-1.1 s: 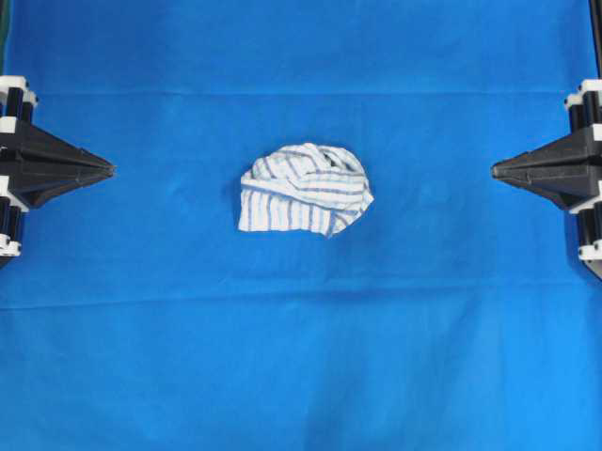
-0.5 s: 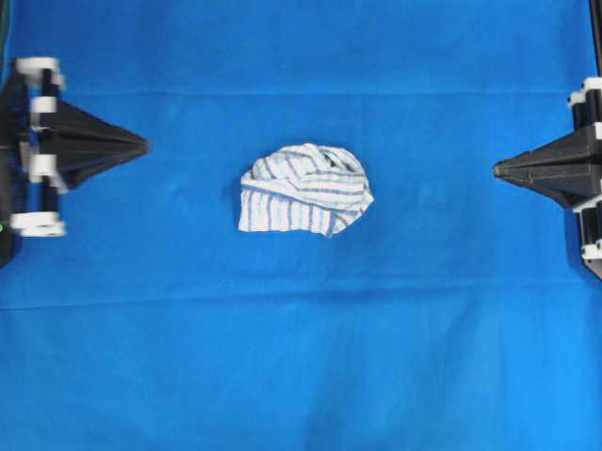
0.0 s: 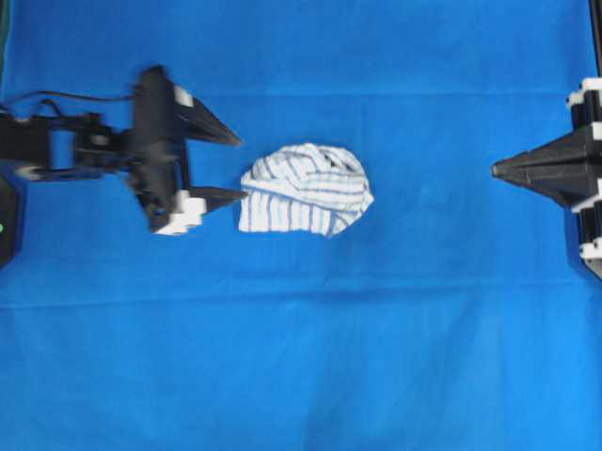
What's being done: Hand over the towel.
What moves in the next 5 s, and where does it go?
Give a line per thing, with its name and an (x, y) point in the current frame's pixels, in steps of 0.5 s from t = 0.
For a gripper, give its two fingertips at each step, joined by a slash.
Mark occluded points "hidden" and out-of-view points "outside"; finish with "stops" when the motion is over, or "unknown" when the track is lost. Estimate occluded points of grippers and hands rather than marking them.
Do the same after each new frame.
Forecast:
white towel with blue stripes: (305, 189) (305, 189) (309, 189) (299, 175) (277, 167) (273, 170) (261, 171) (259, 172) (263, 173) (275, 172) (319, 163)
left gripper: (241, 143)/(246, 195) (262, 169)/(267, 221) (264, 189)/(267, 197) (252, 147)/(251, 162) (233, 132)/(229, 156) (235, 134)/(231, 159) (238, 136)/(234, 162) (244, 134)/(239, 170) (252, 130)/(246, 182) (252, 125)/(245, 191) (224, 123)/(220, 190)
right gripper: (492, 168)/(492, 173) (483, 171)/(483, 177) (480, 172)/(480, 178) (475, 174)/(475, 179) (468, 175)/(468, 180) (422, 168)/(422, 186) (321, 152)/(321, 201) (282, 150)/(282, 198) (284, 157)/(284, 185) (295, 161)/(295, 173) (340, 155)/(340, 166)

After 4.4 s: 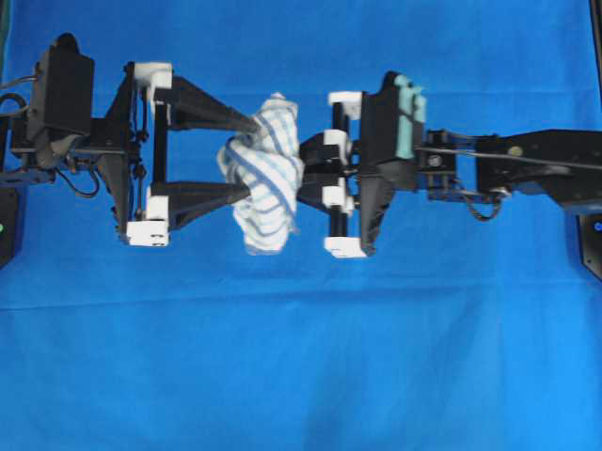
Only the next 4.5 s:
white towel with blue stripes: (265, 174) (309, 165) (353, 157) (342, 171) (321, 188) (317, 190) (314, 193) stops
left gripper: (259, 126)/(251, 192) (231, 123)/(226, 190) (203, 121)/(201, 189) (198, 121)/(197, 189) (199, 122)/(199, 190) (200, 122)/(199, 190) (200, 122)/(199, 190) (200, 122)/(199, 190) (190, 121)/(188, 190) (103, 132)/(97, 199)
right gripper: (285, 163)/(285, 175) (330, 156)/(329, 168) (374, 150)/(373, 161) (353, 162)/(353, 172) (329, 171)/(328, 183) (358, 147)/(357, 174) (388, 122)/(386, 164) (429, 109)/(426, 158) (446, 109)/(443, 157) (525, 124)/(524, 168)

